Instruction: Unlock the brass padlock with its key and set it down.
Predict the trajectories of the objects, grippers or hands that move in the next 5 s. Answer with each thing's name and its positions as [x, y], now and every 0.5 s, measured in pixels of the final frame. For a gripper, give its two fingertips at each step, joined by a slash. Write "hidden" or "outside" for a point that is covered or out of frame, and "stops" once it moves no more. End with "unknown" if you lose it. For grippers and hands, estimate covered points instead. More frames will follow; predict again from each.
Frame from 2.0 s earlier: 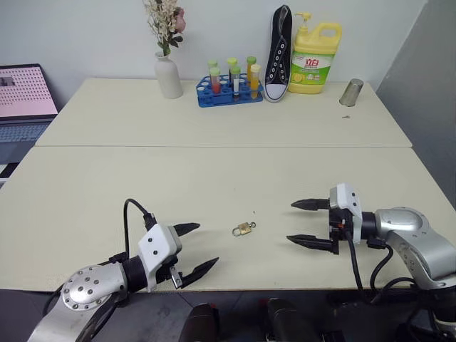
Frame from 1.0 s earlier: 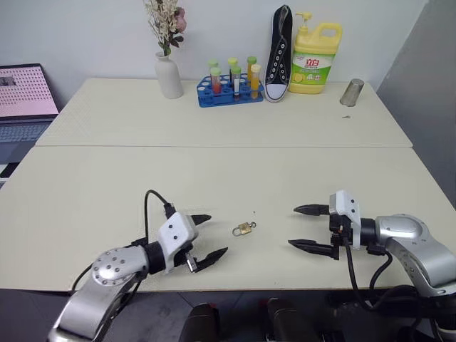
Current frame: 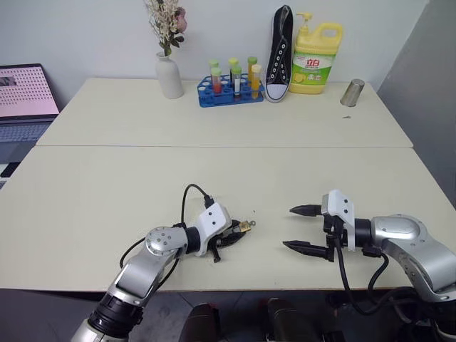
brass padlock: [242, 227] [243, 227] [243, 228] [245, 228] [248, 218] [255, 195] [252, 196] [250, 199] [252, 202] hidden hidden
small silver key: [252, 224] [253, 224] [253, 224] [254, 225] [259, 216] [267, 195] [265, 197] [263, 200] [264, 204] hidden hidden
left gripper: [242, 222]/[247, 232] [243, 222]/[248, 232] [238, 217]/[248, 239] [248, 216]/[256, 235] [257, 211]/[259, 224] [267, 188]/[265, 202] [264, 190]/[262, 202] [262, 193]/[260, 204] [265, 197]/[262, 208] stops
right gripper: [289, 210]/[282, 242] [289, 211]/[282, 243] [289, 212]/[282, 244] [290, 213]/[284, 246] [293, 212]/[285, 245] [294, 204]/[284, 234] [279, 190]/[267, 215] [264, 193]/[258, 212] [261, 201]/[261, 204] stops

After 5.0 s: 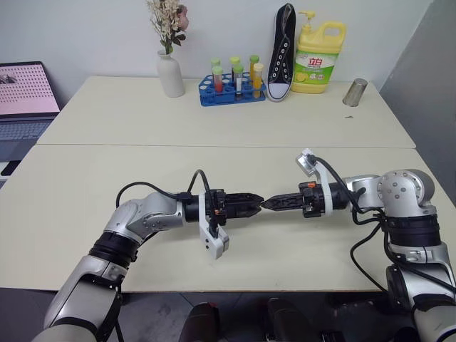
left gripper: [264, 198]/[261, 209] [265, 196]/[263, 207] [266, 193]/[263, 204] [264, 194]/[262, 207] [263, 196]/[262, 211] [263, 203]/[260, 230] [244, 180]/[246, 193] [241, 184]/[242, 187] [249, 186]/[250, 189] [257, 188]/[258, 192] [251, 187]/[253, 203]
right gripper: [261, 203]/[260, 205] [258, 199]/[256, 208] [253, 195]/[250, 211] [252, 197]/[250, 208] [251, 199]/[250, 205] [254, 196]/[252, 201] [258, 192]/[257, 199] [259, 192]/[257, 199] [259, 192]/[257, 199] [259, 192]/[257, 200] [261, 196]/[259, 204]

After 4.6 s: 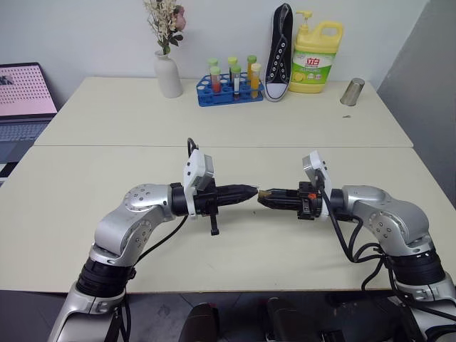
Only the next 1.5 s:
brass padlock: [259, 193] [261, 197] [263, 200] [264, 204]
left gripper: [257, 188]/[258, 192] [250, 187]/[252, 205] [242, 186]/[246, 218] [238, 188]/[241, 230]
right gripper: [259, 192]/[257, 200] [261, 197]/[260, 204] [263, 202]/[262, 208] [264, 206]/[263, 212]

